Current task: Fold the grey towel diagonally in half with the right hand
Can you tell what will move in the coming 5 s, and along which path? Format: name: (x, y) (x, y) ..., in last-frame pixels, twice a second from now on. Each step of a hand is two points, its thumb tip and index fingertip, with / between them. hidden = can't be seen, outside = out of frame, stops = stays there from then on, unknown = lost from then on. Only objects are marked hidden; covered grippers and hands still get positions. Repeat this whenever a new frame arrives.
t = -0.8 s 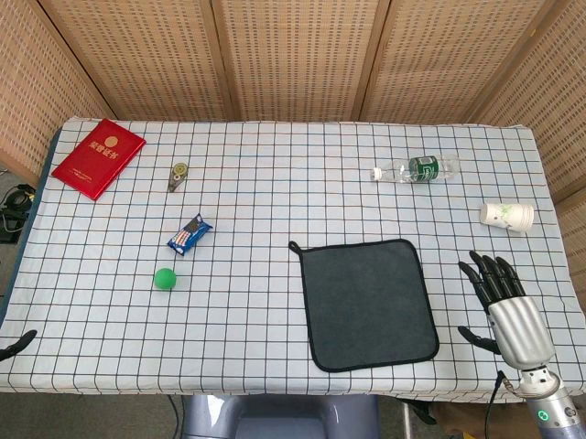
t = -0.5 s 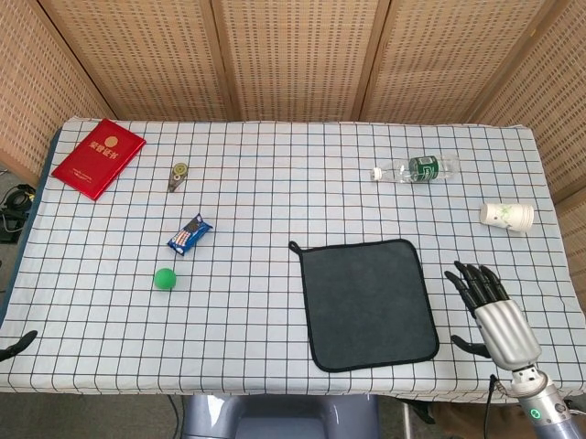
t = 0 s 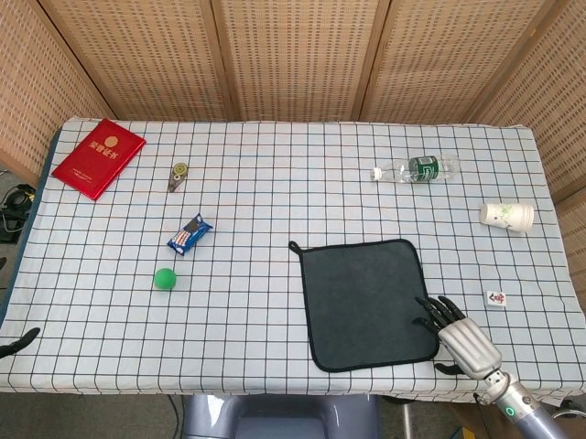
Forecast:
grey and yellow towel: (367, 305) (367, 305) (367, 305) (367, 305) (367, 305) (366, 305) (365, 304) (361, 301) (353, 294) (347, 289) (345, 287)
right robot hand: (436, 366)/(413, 321) (432, 363)/(408, 323) (437, 361)/(414, 321) (430, 356)/(408, 319) (429, 349)/(416, 324) (428, 346)/(420, 328) (420, 341)/(413, 323) (394, 320)/(388, 303) (353, 289)/(348, 273) (328, 275)/(320, 261) (320, 266)/(312, 254)

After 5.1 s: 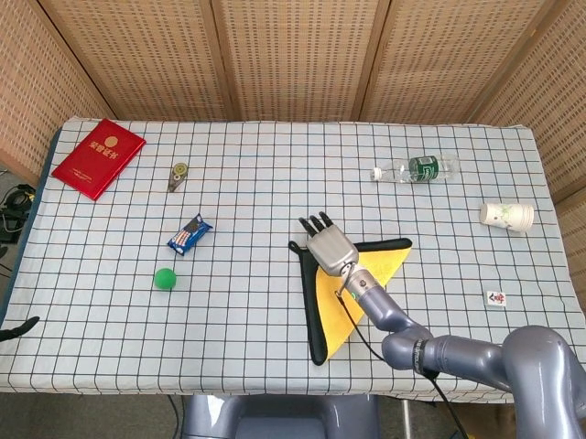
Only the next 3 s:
left robot hand: (38, 318)/(6, 248) (37, 318)/(5, 247) (37, 317)/(4, 247) (37, 317)/(4, 247) (40, 318)/(9, 248) (45, 321)/(14, 251) (48, 325)/(17, 254)
right robot hand: (320, 264)/(311, 253) (313, 261)/(304, 251) (308, 259)/(299, 249) (306, 259)/(286, 221) (322, 256)/(298, 209) (400, 279)/(382, 221) (461, 316)/(461, 252)

